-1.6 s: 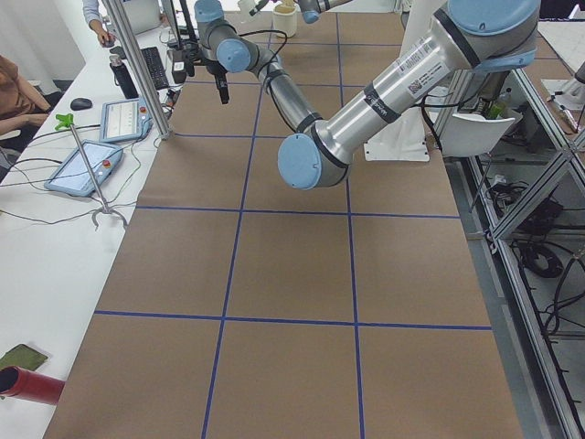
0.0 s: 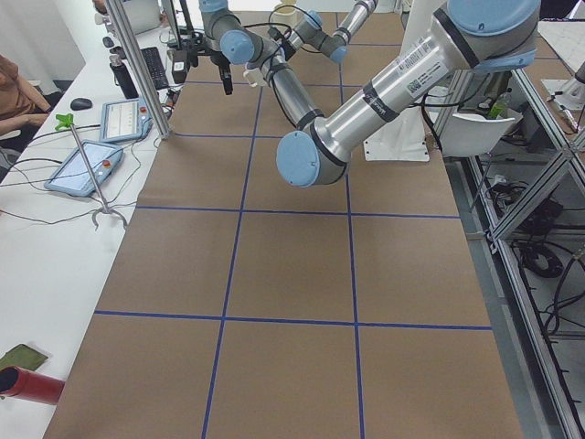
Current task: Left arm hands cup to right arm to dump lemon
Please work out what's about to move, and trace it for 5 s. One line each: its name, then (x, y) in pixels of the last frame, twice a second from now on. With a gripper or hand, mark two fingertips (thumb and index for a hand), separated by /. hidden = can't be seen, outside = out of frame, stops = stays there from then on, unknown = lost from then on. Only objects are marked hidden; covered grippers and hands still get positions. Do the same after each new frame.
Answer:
white mug: (255, 76) (261, 80) (267, 84) (272, 88) stops
robot's left gripper: (229, 94)/(225, 74) (237, 91)/(233, 71) (251, 95)/(247, 75) (261, 95)/(258, 76) (267, 94)/(265, 76) (272, 94)/(270, 79) (275, 92)/(274, 83) stops
robot's right gripper: (264, 81)/(258, 73) (273, 94)/(264, 83) (278, 96)/(268, 85) stops

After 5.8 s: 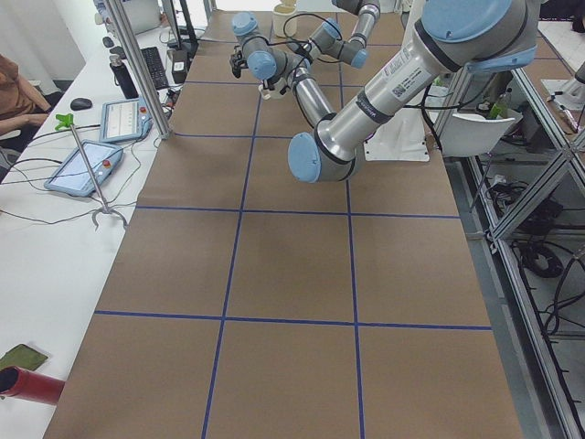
white mug: (272, 88) (270, 88) (267, 88) (264, 88) (251, 88) (236, 88) (221, 100) (212, 137) (235, 180) (258, 224) (263, 234)
robot's left gripper: (272, 90)/(272, 88) (272, 89)/(272, 89) (271, 89)/(271, 88) (266, 88)/(266, 88) (258, 87)/(258, 86) (240, 84)/(240, 83) (225, 96)/(225, 95) (207, 140)/(207, 139) (221, 189)/(221, 188) (258, 228)/(258, 227) (266, 236)/(266, 235)
robot's right gripper: (279, 94)/(269, 83) (281, 94)/(270, 83) (281, 94)/(270, 82) (281, 94)/(270, 82) (280, 94)/(270, 83) (268, 88)/(259, 75) (252, 67)/(245, 54) (251, 48)/(244, 37) (256, 35)/(251, 26) (265, 23)/(260, 15) (269, 20)/(265, 12)

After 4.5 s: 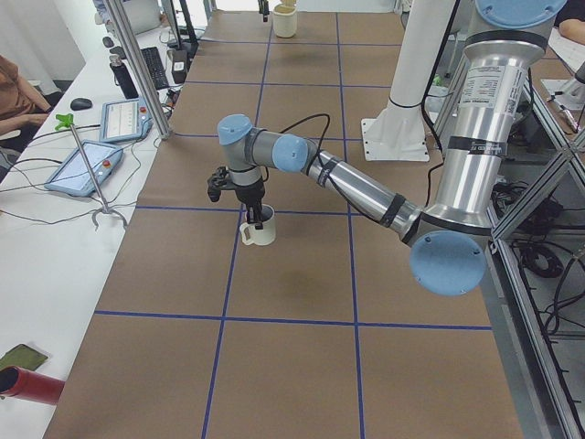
white mug: (260, 227) (263, 235) (267, 242) (270, 245) stops
robot's left gripper: (259, 228)/(259, 227) (266, 237)/(266, 236) (268, 247)/(268, 246) (272, 251)/(272, 250) (272, 256)/(272, 246) (269, 252)/(271, 228) (254, 255)/(254, 229) (247, 279)/(246, 252) (241, 311)/(249, 280) (245, 324)/(255, 292) (245, 320)/(254, 288)
robot's right gripper: (265, 23)/(261, 15) (269, 19)/(265, 12) (269, 19)/(266, 12) (269, 18)/(266, 11) (269, 18)/(265, 11) (268, 16)/(265, 9) (268, 12)/(265, 4) (272, 7)/outside (286, 4)/outside (293, 5)/outside (296, 5)/outside

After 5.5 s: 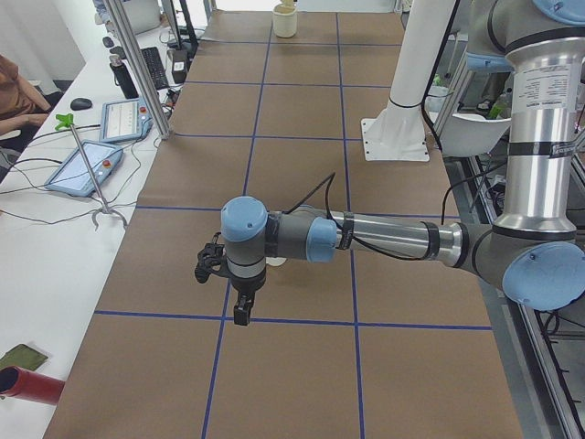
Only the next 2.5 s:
seated person's hand: outside outside outside (38, 98)/(43, 104) (52, 106)/(54, 117) (60, 112)/(61, 124)

